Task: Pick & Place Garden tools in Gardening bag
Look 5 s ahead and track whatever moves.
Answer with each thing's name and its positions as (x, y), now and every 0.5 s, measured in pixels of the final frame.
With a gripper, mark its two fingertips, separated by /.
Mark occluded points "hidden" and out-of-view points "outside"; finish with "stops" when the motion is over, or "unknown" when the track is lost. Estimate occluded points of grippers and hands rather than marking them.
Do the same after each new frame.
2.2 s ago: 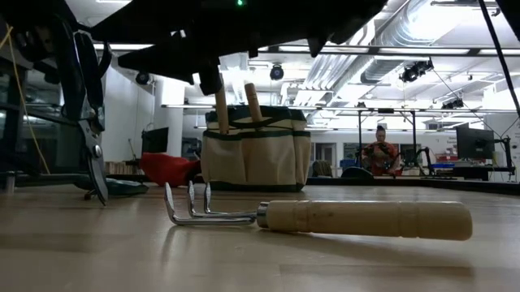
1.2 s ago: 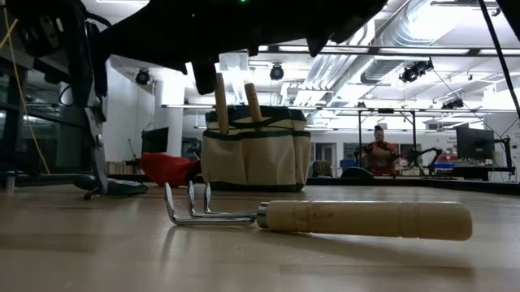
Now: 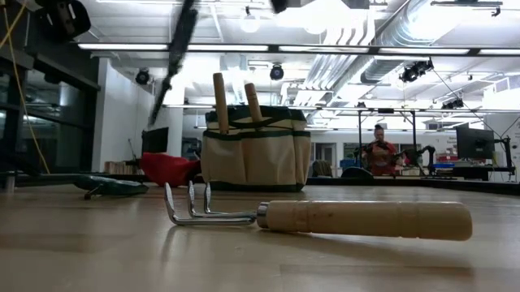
green-handled pruning shears: (174, 58) (226, 55) (279, 52) (309, 59) (321, 73) (318, 85) (308, 89) (304, 87) (302, 85) (302, 84) (299, 87)
longer wooden-handled garden tool: (223, 124) (223, 124) (223, 124) (223, 124) (223, 124) (223, 124) (223, 124) (223, 124) (223, 124) (218, 148) (217, 179)
shorter wooden-handled garden tool: (258, 128) (258, 128) (258, 128) (258, 128) (258, 128) (258, 128) (258, 128) (258, 128) (258, 128) (256, 150) (261, 177)
robot's right gripper: outside outside outside outside (327, 15)/(327, 15) (319, 32)/(320, 32) (305, 37)/(305, 37) (300, 31)/(300, 31) (296, 27)/(296, 28) (296, 21)/(296, 21) (297, 33)/(297, 33)

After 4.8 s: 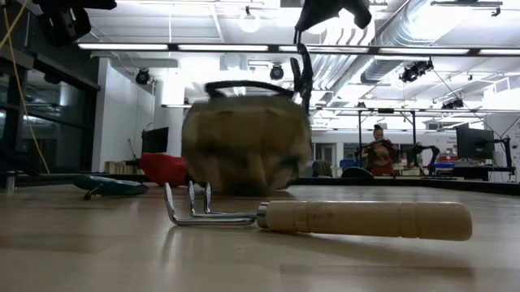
green-handled pruning shears: (303, 84) (292, 91) (298, 86) (312, 94) (329, 103) (356, 122) (389, 147) (401, 167) (412, 187) (417, 189) (418, 189)
longer wooden-handled garden tool: (214, 172) (221, 191) (211, 191) stops
shorter wooden-handled garden tool: (255, 172) (269, 185) (263, 184) stops
robot's right gripper: (297, 29)/(298, 29) (298, 32)/(298, 32) (302, 23)/(302, 23) (318, 31)/(318, 31) (327, 37)/(328, 37) (363, 41)/(363, 41) (384, 77)/(385, 77) (384, 129)/(384, 129) (384, 153)/(384, 153) (379, 156)/(389, 157) (335, 101)/(347, 113)

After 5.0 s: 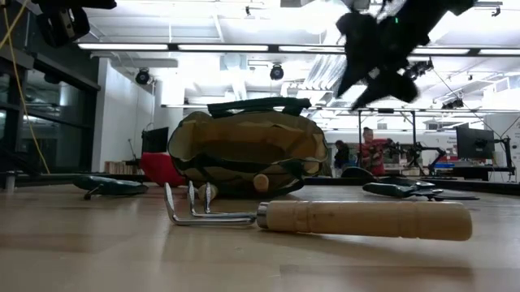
beige and green gardening bag: (247, 153) (247, 153) (247, 152) (246, 150) (245, 148) (251, 146) (256, 144) (261, 142) (262, 142) (264, 142) (266, 141)
shorter wooden-handled garden tool: (261, 183) (261, 183) (260, 184) (259, 184) (258, 184) (259, 184) (259, 184) (259, 183) (258, 183) (254, 183) (248, 182)
robot's left gripper: outside outside outside outside outside outside outside (173, 41)/(171, 38) (193, 122)/(199, 119) (199, 144)/(210, 141) (198, 148)/(204, 149)
robot's right gripper: (335, 101)/(347, 113) (317, 91)/(315, 93) (304, 106)/(298, 97) (285, 116)/(281, 104) (265, 73)/(265, 73) (273, 57)/(273, 57) (278, 72)/(278, 72) stops

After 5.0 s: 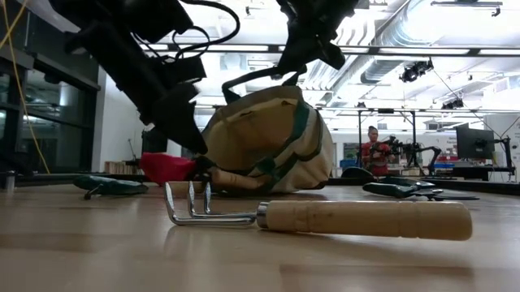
beige and green gardening bag: (266, 141) (265, 141) (263, 142) (263, 142) (263, 142) (263, 140) (253, 122) (269, 115) (275, 130) (277, 143) (281, 144)
longer wooden-handled garden tool: (203, 187) (201, 187) (204, 187) (204, 187) (204, 187) (204, 188) (223, 75) (255, 59) (237, 107) (227, 129) (239, 110)
shorter wooden-handled garden tool: (248, 182) (244, 181) (255, 183) (256, 183) (256, 183) (263, 185) (274, 109) (311, 90) (293, 116) (278, 130) (284, 119)
robot's left gripper: (198, 148)/(204, 149) (194, 140)/(201, 141) (191, 132)/(198, 131) (193, 139)/(202, 138) (196, 146)/(199, 146) (196, 148)/(196, 148) (211, 60)/(211, 60) (225, 70)/(225, 70) (216, 88)/(216, 88) (225, 53)/(225, 53) (211, 121)/(211, 121)
robot's right gripper: (279, 72)/(279, 72) (279, 71)/(279, 71) (281, 73)/(281, 73) (281, 73)/(281, 73) (281, 72)/(281, 72) (279, 67)/(280, 67) (280, 64)/(280, 64) (294, 82)/(294, 82) (304, 94)/(304, 94) (304, 109)/(304, 109) (306, 134)/(306, 134)

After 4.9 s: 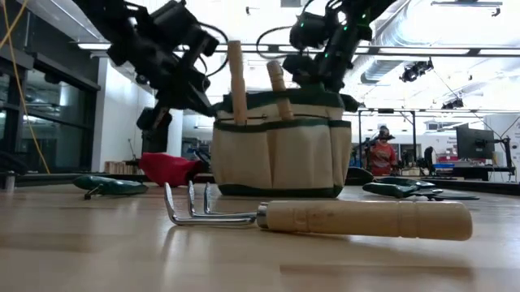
robot's left gripper: (210, 114)/(210, 114) (214, 128)/(214, 128) (220, 122)/(222, 119) (219, 125)/(230, 109) (222, 119)/(233, 102) (221, 95)/(229, 79) (206, 87)/(213, 70) (195, 97)/(202, 80) (191, 99)/(199, 83) (188, 101)/(195, 84) (187, 101)/(194, 85)
robot's right gripper: (306, 126)/(306, 126) (305, 131)/(305, 131) (305, 100)/(312, 105) (304, 99)/(315, 107) (314, 105)/(326, 112) (345, 93)/(358, 99) (385, 127)/(405, 133) (385, 148)/(408, 154) (396, 175)/(420, 177) (398, 191)/(422, 192) (403, 196)/(420, 197)

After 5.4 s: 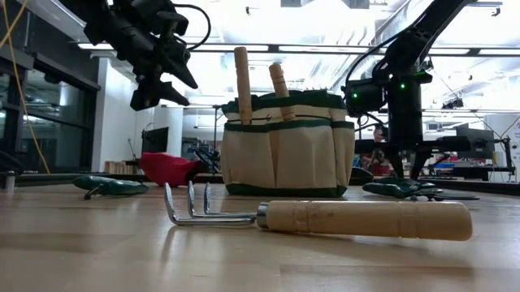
green-handled pruning shears: (418, 189) (415, 189) (403, 177) (386, 152) (379, 123) (379, 77) (352, 73) (351, 66) (349, 59) (348, 56) (344, 64)
robot's right gripper: (407, 197)/(412, 197) (397, 175)/(397, 175) (376, 110)/(376, 110) (367, 65)/(367, 65) (367, 20)/(367, 20) outside outside outside outside outside outside

